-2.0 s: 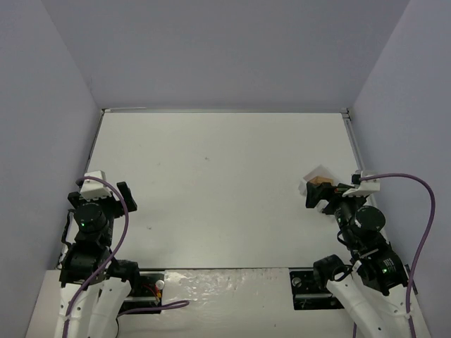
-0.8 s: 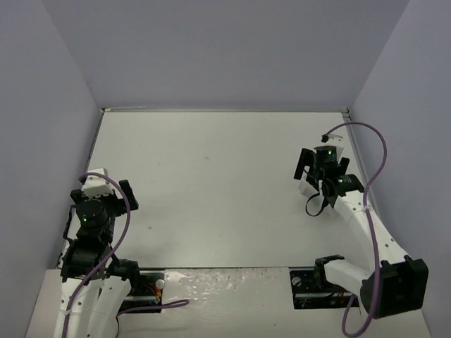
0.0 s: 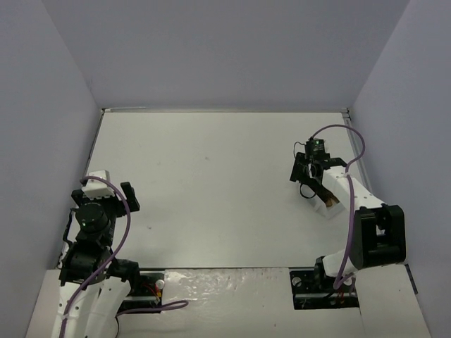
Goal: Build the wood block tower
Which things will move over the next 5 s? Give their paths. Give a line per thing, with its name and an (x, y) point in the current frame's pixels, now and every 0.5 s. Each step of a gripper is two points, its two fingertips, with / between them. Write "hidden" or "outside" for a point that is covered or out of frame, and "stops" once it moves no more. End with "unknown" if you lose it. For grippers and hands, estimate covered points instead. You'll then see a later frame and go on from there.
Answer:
translucent white plastic bin: (323, 193) (288, 185) (274, 175) (273, 174) (274, 174) (274, 173) (279, 167) (287, 163) (293, 158) (297, 154) (301, 150)
dark brown arch block: (323, 196) (288, 189) (273, 179) (272, 178) (272, 178) (273, 178) (278, 172) (287, 169) hidden hidden hidden
dark brown rectangular block: (314, 186) (279, 180) (265, 172) (264, 171) (265, 171) (265, 170) (269, 164) (280, 165) hidden hidden hidden
dark brown cube: hidden (288, 195) (270, 186) (268, 186) (269, 186) (269, 185) (273, 181) (284, 176) hidden hidden hidden
small dark brown block: hidden (285, 189) (268, 180) (267, 180) (267, 179) (268, 179) (271, 174) (282, 171) hidden hidden hidden
light brown rectangular block: (330, 201) (293, 194) (278, 185) (277, 184) (277, 184) (278, 184) (283, 178) (293, 173) hidden hidden hidden
light brown rectangular block: (335, 198) (300, 187) (285, 181) (284, 180) (285, 180) (285, 180) (290, 174) (298, 168) hidden hidden hidden
thick light brown block: hidden (288, 175) (276, 166) (276, 165) (276, 165) (276, 165) (280, 160) (283, 157) hidden hidden hidden
slim light brown block: hidden (283, 177) (273, 170) (272, 169) (272, 169) (273, 168) (277, 163) (285, 157) hidden hidden hidden
robot's right gripper: (294, 180)/(306, 183) (260, 167)/(268, 168) (257, 150)/(269, 150) (289, 151)/(300, 151) (281, 162)/(288, 162) (282, 162)/(285, 162) (287, 155)/(290, 155) (292, 149)/(295, 148) (304, 141)/(307, 140) (313, 135)/(315, 134) (307, 139)/(309, 137)

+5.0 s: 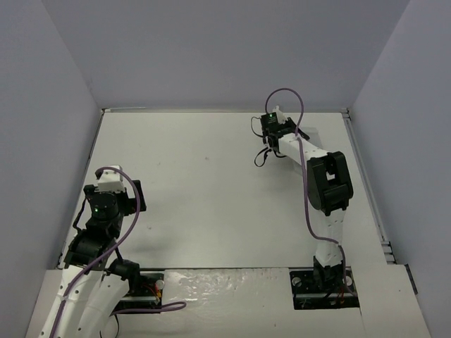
translucent white plastic bin: (302, 149) (300, 152) (300, 154) (301, 155) (301, 155) (300, 155) (300, 156) (293, 160) (299, 155) (319, 147) (319, 136)
small dark brown block: hidden hidden hidden (304, 166) (303, 167) (302, 167) (301, 168) (293, 172) stops
thick light brown block: hidden hidden hidden (293, 152) (292, 153) (291, 154) (290, 154) (276, 157) (264, 154) stops
robot's left gripper: (108, 194)/(139, 191) (110, 194)/(140, 191) (111, 194)/(141, 192) (113, 194)/(143, 192) (117, 194)/(146, 193) stops
robot's right gripper: (306, 139)/(308, 138) (291, 147)/(298, 143) (283, 145)/(307, 138) (290, 145)/(314, 141) (291, 150)/(314, 147) (292, 148)/(309, 145) (289, 149)/(307, 145) (282, 154)/(301, 147) (289, 151)/(309, 145) (300, 144)/(321, 141) (312, 128)/(328, 132)

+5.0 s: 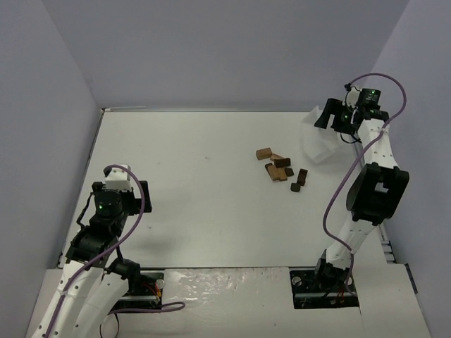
translucent white plastic bin: (319, 136) (302, 143) (319, 147) (319, 147) (319, 147) (321, 146) (322, 138) stops
robot's right gripper: (315, 126)/(332, 130) (302, 133)/(314, 138) (312, 131)/(329, 138) (310, 126)/(330, 127) (302, 138)/(315, 137) (302, 143)/(306, 143) (305, 133)/(308, 132) (297, 132)/(316, 130) (306, 163)/(327, 169) (303, 170)/(318, 180) (297, 177)/(310, 185)

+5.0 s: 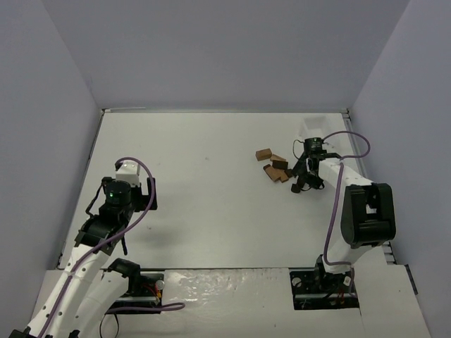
dark brown arch block: (303, 179) (303, 179) (293, 165) (272, 136) (240, 133) (224, 136) (224, 135) (225, 137) (225, 141) (194, 160) (187, 168)
robot's left gripper: (123, 192)/(152, 192) (124, 191)/(153, 192) (126, 191)/(155, 192) (147, 155)/(173, 162) (194, 133)/(210, 146) (215, 131)/(227, 151) (222, 129)/(230, 147) (227, 131)/(230, 139) (226, 135)/(229, 142) (191, 153)/(197, 158) (186, 164)/(192, 168)
robot's right gripper: (297, 177)/(310, 185) (299, 180)/(307, 185) (299, 180)/(305, 183) (272, 140)/(278, 141) (245, 138)/(247, 133) (232, 142)/(231, 135) (232, 140)/(230, 134) (232, 142)/(229, 136) (234, 148)/(228, 129) (253, 141)/(267, 129) (279, 155)/(304, 149)

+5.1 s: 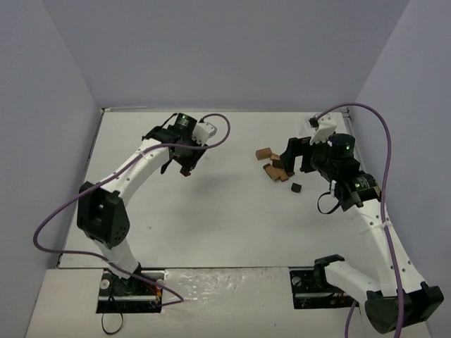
dark brown arch block: (187, 169) (193, 182) (196, 181) (196, 181) (196, 181) (196, 181) (198, 182) (210, 189) (226, 203) stops
robot's left gripper: (188, 164)/(194, 168) (195, 179)/(200, 183) (191, 168)/(210, 177) (181, 181)/(204, 172) (185, 187)/(205, 175) (187, 185)/(206, 173) (190, 185)/(203, 178) (208, 193)/(222, 191) (219, 203)/(234, 203) (214, 201)/(238, 201) (171, 178)/(196, 172)
robot's right gripper: (281, 156)/(306, 151) (278, 164)/(303, 159) (276, 165)/(301, 159) (273, 168)/(298, 162) (266, 176)/(291, 166) (264, 180)/(288, 169) (265, 179)/(289, 169) (265, 179)/(290, 168) (268, 176)/(294, 168) (270, 176)/(297, 169) (276, 162)/(302, 165)

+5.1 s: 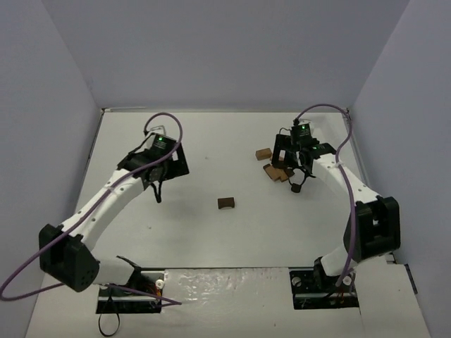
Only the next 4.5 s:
dark brown rectangular block: (280, 165) (280, 165) (280, 165) (265, 167) (249, 169) (229, 183) (226, 188) (226, 191) (226, 195) (225, 196)
robot's left gripper: (158, 177)/(183, 170) (121, 190)/(149, 187) (124, 190)/(152, 187) stops
robot's right gripper: (275, 161)/(301, 165) (271, 162)/(293, 166) (273, 162)/(288, 165) (272, 155)/(286, 156) (241, 167)/(256, 165) (222, 183)/(236, 181) (218, 187)/(233, 186) (216, 190)/(231, 188) (217, 194)/(232, 193) (218, 196)/(233, 195)

